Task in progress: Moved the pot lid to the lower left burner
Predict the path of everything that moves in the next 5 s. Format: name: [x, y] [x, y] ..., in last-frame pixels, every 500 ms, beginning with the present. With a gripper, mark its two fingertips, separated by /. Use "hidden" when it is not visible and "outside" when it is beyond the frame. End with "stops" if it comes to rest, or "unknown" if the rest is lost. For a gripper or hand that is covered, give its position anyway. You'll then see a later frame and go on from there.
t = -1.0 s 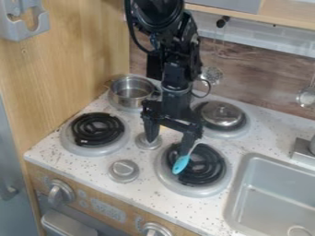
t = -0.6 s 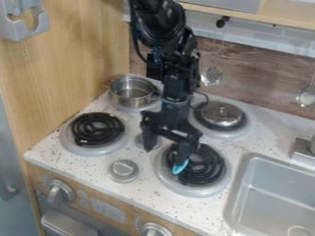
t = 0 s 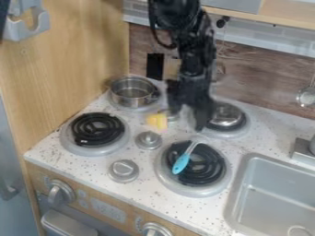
silver pot lid: [221, 114] [221, 114] [221, 114] [221, 114] [221, 114] [221, 114] [221, 113] [198, 104] [174, 95] [127, 107] [105, 120]
black robot gripper: [172, 116]/[199, 131] [196, 104]/[220, 119] [203, 100]/[226, 113] [206, 101]/[229, 113] [209, 106]/[230, 118] [213, 108]/[227, 116] [217, 109]/[223, 113] [193, 100]/[200, 104] [169, 92]/[176, 95] [124, 104]/[131, 107] [102, 116]/[109, 119]

